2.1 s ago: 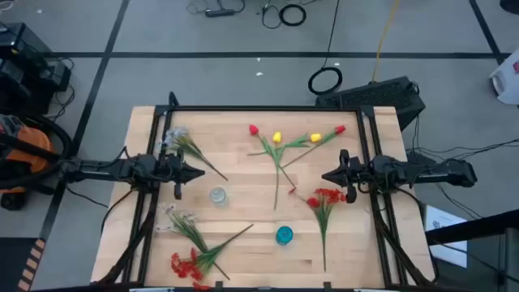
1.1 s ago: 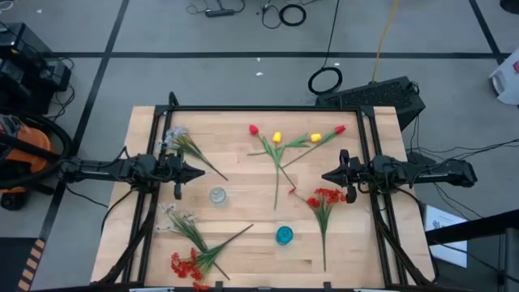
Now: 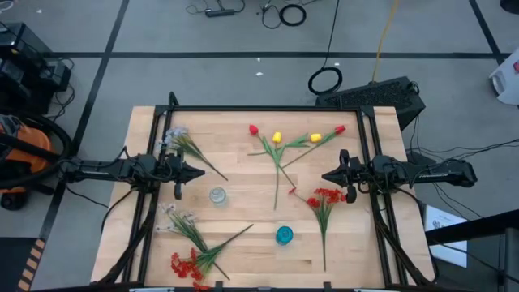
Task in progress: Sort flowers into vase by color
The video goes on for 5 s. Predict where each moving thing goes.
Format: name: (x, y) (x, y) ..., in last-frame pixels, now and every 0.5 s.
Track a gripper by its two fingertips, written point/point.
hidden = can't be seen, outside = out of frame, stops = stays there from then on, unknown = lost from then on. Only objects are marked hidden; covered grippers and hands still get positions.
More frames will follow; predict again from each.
robot's right gripper: (321, 177)/(321, 177) (321, 177)/(321, 177) (321, 171)/(321, 171) (325, 151)/(325, 151) (317, 145)/(317, 145) (322, 167)/(322, 167) (326, 174)/(326, 174) (332, 187)/(332, 187) (337, 204)/(337, 204) (338, 210)/(339, 210) (331, 217)/(339, 215)

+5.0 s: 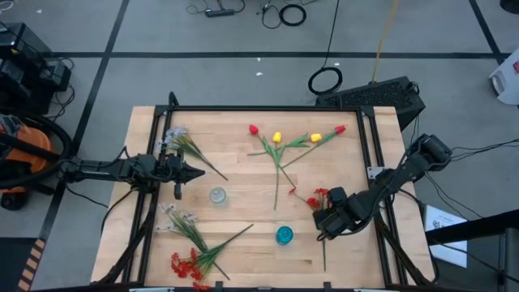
red flower bunch: (323, 211) (323, 211) (321, 211) (319, 208) (318, 204) (303, 178) (294, 167) (286, 170) (276, 174) (264, 172) (233, 169)
robot's right gripper: (331, 217)/(339, 215) (323, 220)/(335, 217) (316, 221)/(328, 217) (320, 216)/(323, 214) (322, 208)/(323, 207) (303, 184)/(303, 183) (296, 177)/(296, 177) (290, 182)/(290, 181) (277, 185)/(277, 185) (254, 180)/(254, 180) (222, 175)/(222, 174)

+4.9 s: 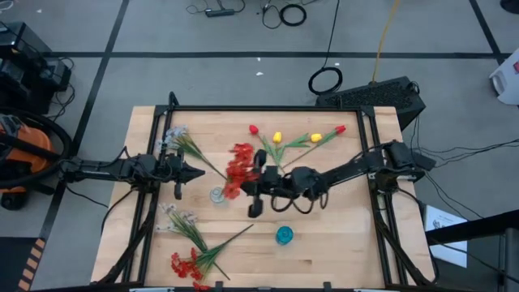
red flower bunch: (238, 170) (217, 166) (214, 167) (211, 170) (210, 174) (215, 179) (222, 183) stops
robot's right gripper: (227, 176)/(227, 175) (212, 170)/(212, 169) (212, 171)/(212, 171) (212, 174)/(212, 174) (211, 180)/(211, 179) (214, 186)/(215, 181) (213, 193)/(215, 182) (232, 189)/(235, 177) (262, 193)/(267, 183) (277, 210)/(285, 200) (280, 219)/(287, 209)

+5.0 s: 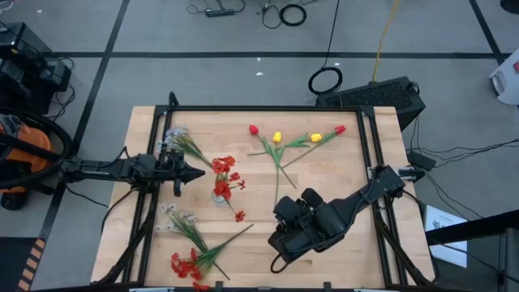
robot's left gripper: (205, 173)/(205, 174) (205, 173)/(205, 173) (201, 153)/(201, 153) (200, 130)/(200, 130) (206, 108)/(206, 108) (200, 117)/(204, 116) (196, 144)/(206, 141) (189, 161)/(198, 159) (199, 165)/(208, 162) (205, 160)/(214, 157) (210, 159)/(218, 156)
robot's right gripper: (280, 219)/(288, 209) (298, 196)/(304, 187) (309, 178)/(313, 172) (310, 166)/(312, 160) (311, 160)/(313, 154) (312, 162)/(313, 155) stops

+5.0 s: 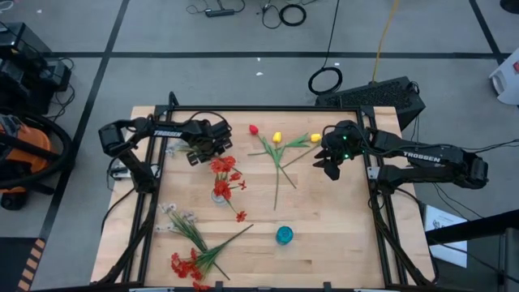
pale blue flower bunch: (188, 146) (197, 139) (208, 130) (232, 99) (251, 83) (260, 89) (269, 95) (271, 97) (276, 98) (289, 118) (299, 147)
robot's left gripper: (210, 159)/(218, 156) (214, 160)/(216, 159) (216, 157)/(217, 157) (229, 130)/(229, 130) (258, 104)/(258, 104) (268, 125)/(268, 125) (270, 132)/(270, 132) (270, 132)/(270, 133) (267, 128)/(267, 134) (238, 119)/(239, 125) (214, 128)/(215, 134)
robot's right gripper: (313, 165)/(314, 158) (312, 165)/(314, 158) (309, 159)/(312, 153) (310, 155)/(314, 151) (295, 133)/(297, 129) (275, 135)/(276, 127) (262, 135)/(263, 127) (262, 130)/(262, 130) (267, 129)/(267, 129) (285, 141)/(285, 141) (291, 173)/(291, 173)

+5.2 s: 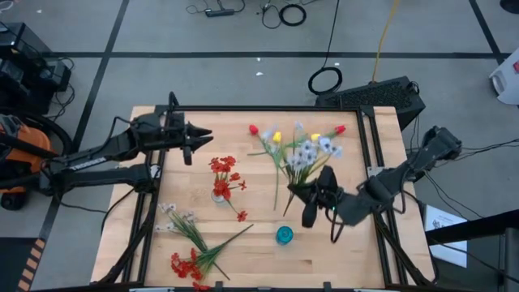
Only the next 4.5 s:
pale blue flower bunch: (302, 160) (300, 177) (294, 186) (295, 188) (297, 187) (292, 192) (290, 194) (289, 195) (285, 197) (281, 202)
robot's right gripper: (289, 187)/(289, 187) (288, 204)/(288, 204) (284, 212)/(284, 212) (285, 211)/(285, 211) (286, 210)/(286, 210) (284, 213)/(284, 213) (284, 214)/(284, 214) (284, 215)/(284, 215) (282, 217)/(282, 217) (280, 220)/(280, 220)

